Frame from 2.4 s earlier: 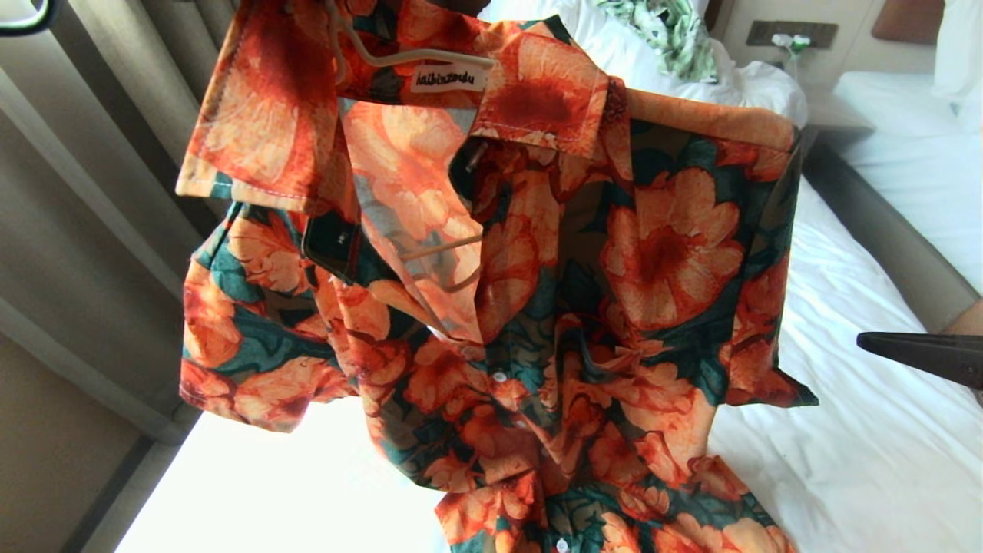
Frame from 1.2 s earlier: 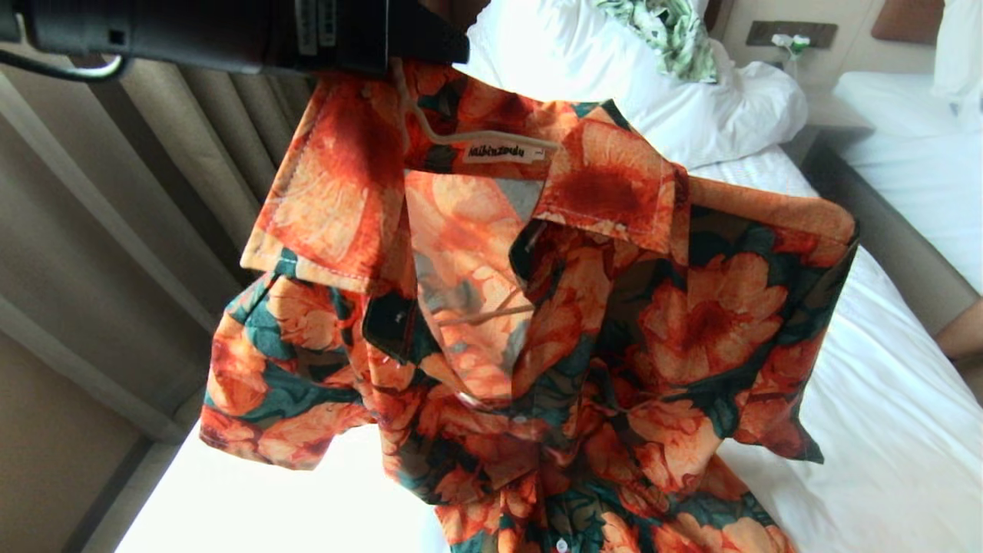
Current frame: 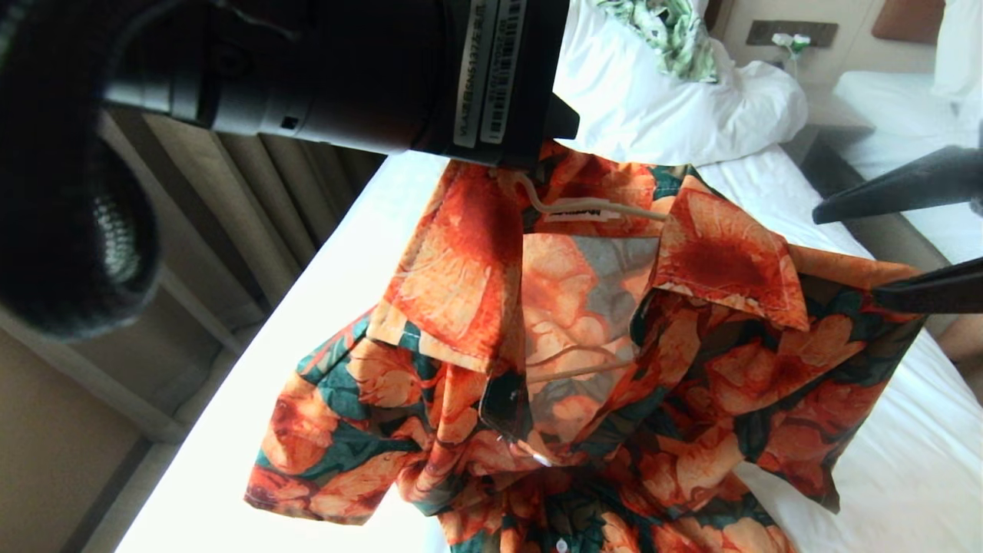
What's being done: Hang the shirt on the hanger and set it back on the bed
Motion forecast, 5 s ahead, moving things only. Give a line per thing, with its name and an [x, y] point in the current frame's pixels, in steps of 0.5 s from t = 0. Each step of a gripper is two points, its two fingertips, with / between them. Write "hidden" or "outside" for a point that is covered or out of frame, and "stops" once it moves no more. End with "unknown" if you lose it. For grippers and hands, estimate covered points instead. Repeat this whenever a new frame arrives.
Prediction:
orange floral shirt: [584, 376] [590, 386] [588, 392] [586, 397] [593, 399] [605, 397] [602, 398] [596, 398] [576, 386] [559, 370] [533, 354]
white wire hanger: [588, 286] [597, 297] [604, 312] [599, 316] [585, 307] [581, 300] [577, 302] [569, 301] [551, 293] [535, 276] [508, 252]
robot's left gripper: [557, 129]/[567, 130] [567, 130]/[578, 132] [582, 131]/[592, 132] [576, 129]/[587, 130] [530, 122]/[613, 126] [513, 111]/[634, 113] [566, 103]/[577, 103] [566, 101]/[577, 101] [559, 90]/[570, 89] [531, 74]/[542, 73] [497, 63]/[507, 62]
robot's right gripper: [870, 298]/[813, 213] [756, 331]/[709, 229] [724, 363]/[689, 290] [714, 326]/[710, 319] [719, 322]/[715, 316] [723, 318]/[719, 311] [724, 314]/[720, 307] [726, 310]/[718, 295] [780, 325]/[727, 250] [922, 333]/[834, 233] outside/[977, 198]

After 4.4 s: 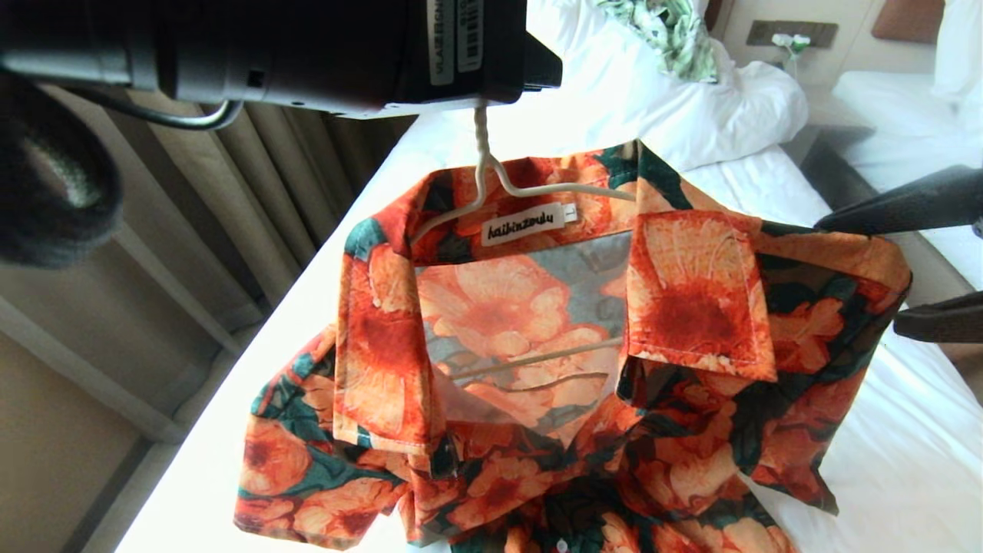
orange floral shirt: [565, 373] [536, 356] [525, 346] [521, 349] [515, 348] [516, 347] [514, 343] [510, 334] [505, 323] [507, 327] [510, 331]
white wire hanger: [541, 281] [512, 255] [497, 242] [495, 243] [494, 244] [496, 245] [491, 240] [482, 233] [472, 227] [477, 231] [483, 234]
robot's left gripper: [540, 80]/[550, 79] [503, 63]/[513, 62] [493, 57]/[502, 56] [494, 58]/[503, 57] [493, 59]/[502, 58] [496, 60]/[506, 59] [490, 48]/[500, 48] [484, 38]/[493, 38] [468, 22]/[478, 21] [483, 37]/[492, 36] [487, 42]/[496, 42]
robot's right gripper: [890, 325]/[811, 233] outside/[940, 206] outside outside outside outside outside outside outside [957, 297]/[963, 283] [824, 340]/[830, 287]

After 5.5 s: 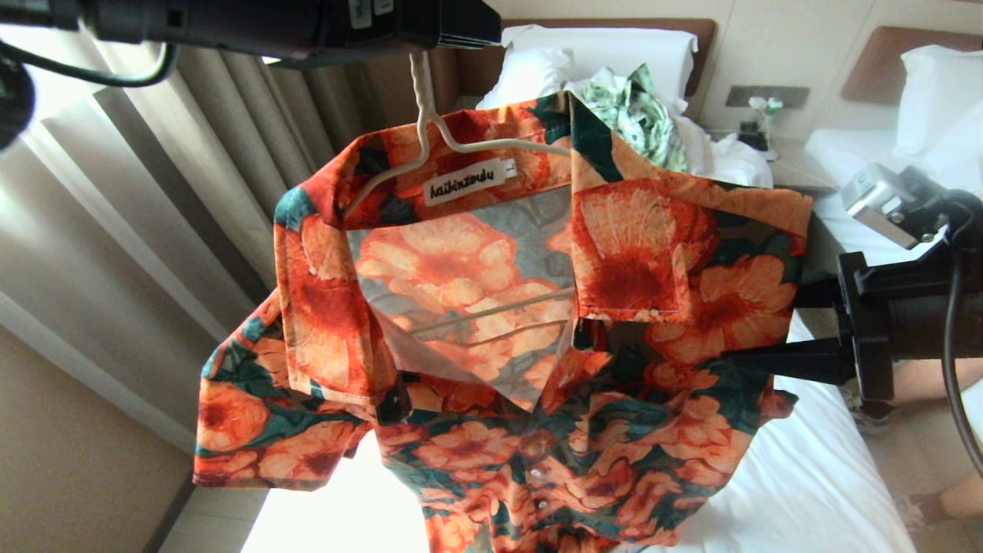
orange floral shirt: [510, 329] [507, 327] [513, 327] [525, 328] [536, 328] [540, 323] [535, 319] [512, 310] [493, 289] [461, 250] [458, 246]
white wire hanger: [481, 232] [476, 229] [476, 229] [484, 228] [490, 227] [495, 223] [496, 219] [484, 206] [466, 178] [447, 141] [444, 137]
robot's left gripper: [483, 38]/[493, 37] [478, 32]/[487, 32] [475, 32]/[484, 31] [475, 30]/[485, 29] [478, 33]/[487, 32] [478, 33]/[487, 32] [480, 35]/[490, 34] [492, 39]/[501, 39] [457, 4]/[466, 4] outside outside
robot's right gripper: [723, 357]/[733, 302] [720, 333]/[720, 331] [738, 327]/[738, 326] [760, 330]/[760, 328] [780, 326]/[781, 324] [792, 321]/[792, 320] [796, 330]/[806, 306] [879, 351]/[894, 299] [940, 331]/[940, 328] [893, 249]/[893, 248] [873, 198]/[873, 197]

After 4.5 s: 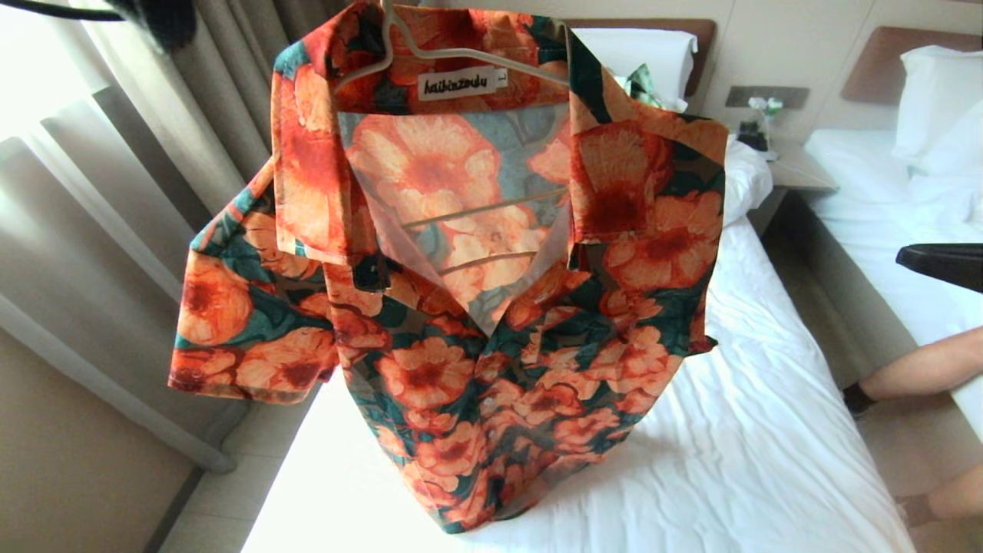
orange floral shirt: [461, 250] [458, 246] [451, 249] [446, 248] [486, 256] [537, 267] [569, 284] [568, 294] stops
white wire hanger: [447, 141] [444, 137] [439, 136] [433, 131] [474, 146] [527, 165] [565, 178] [567, 191] stops
robot's left gripper: outside outside outside outside outside outside outside outside [562, 3]/[572, 2] [562, 9]/[571, 7] outside
robot's right gripper: [896, 254]/[895, 252] [874, 197]/[874, 197] [884, 195]/[884, 195] [895, 195]/[895, 194] [883, 204]/[883, 203] [840, 121]/[839, 121] [701, 174]/[690, 186] [714, 173]/[692, 199] [757, 270]/[752, 267] [728, 287]/[746, 275] [686, 250]/[708, 245]

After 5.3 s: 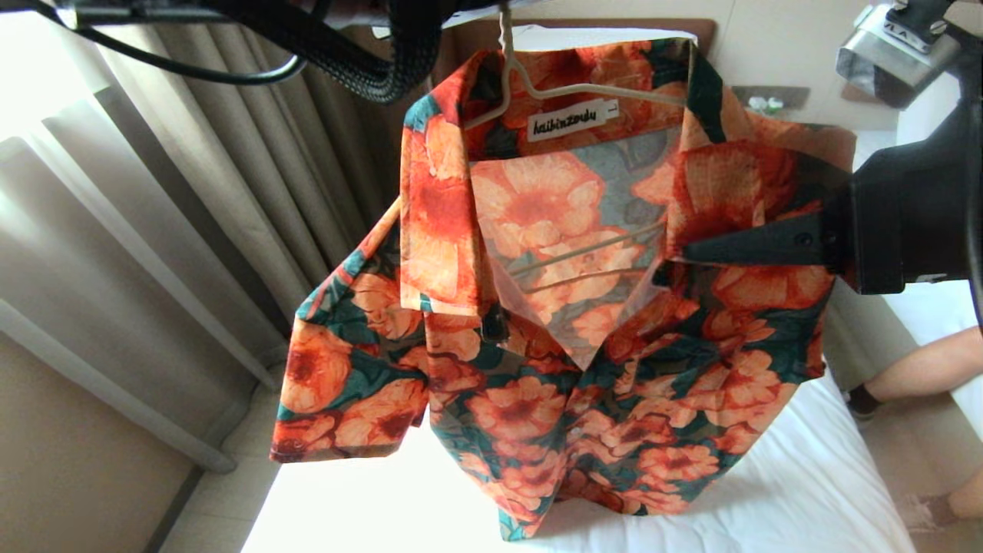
orange floral shirt: [567, 293] [571, 309] [599, 318] [596, 329] [574, 350] [564, 377] [511, 439] [502, 495] stops
white wire hanger: [562, 183] [559, 210] [590, 246] [585, 263] [574, 290] [572, 319] [561, 269] [533, 272] [508, 324] [484, 451] [493, 495]
robot's left gripper: outside [540, 27]/[549, 25] [527, 117]/[536, 117] [496, 133]/[504, 132] [477, 170]/[485, 170] [488, 205]/[496, 206] [494, 140]/[503, 139] [493, 141]/[501, 140] [492, 221]/[499, 221] [494, 376]/[499, 378] [501, 421]/[505, 422]
robot's right gripper: [685, 252]/[691, 250] [765, 206]/[766, 207] [859, 172]/[860, 173] [875, 175]/[876, 175] [852, 178]/[853, 178] [829, 158]/[830, 159] [733, 225]/[750, 232] [732, 278]/[773, 286] [805, 353]/[806, 353] [889, 323]/[890, 323] [896, 206]/[897, 207]

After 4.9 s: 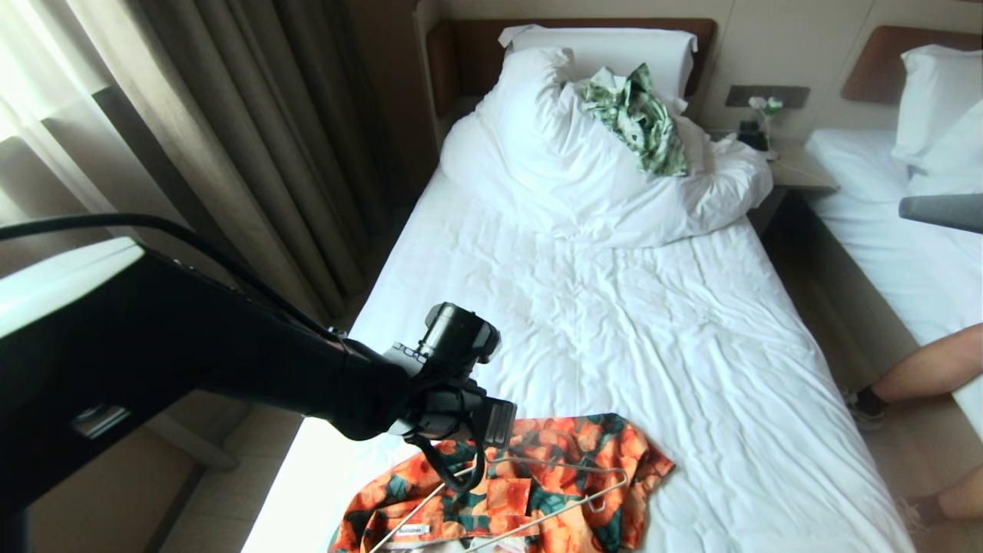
white wire hanger: [491, 496] [496, 490] [501, 476] [507, 461] stops
robot's left gripper: [495, 423]/[499, 424] [512, 435]/[522, 438] [498, 431]/[537, 442] [481, 443]/[533, 461] [469, 431]/[471, 432] [253, 325]/[254, 325] outside outside outside stops
robot's right gripper: [898, 209]/[898, 209] [893, 208]/[893, 208] [882, 214]/[883, 215] [878, 218]/[879, 218] [872, 246]/[872, 246] [963, 414]/[963, 413] outside outside outside outside outside

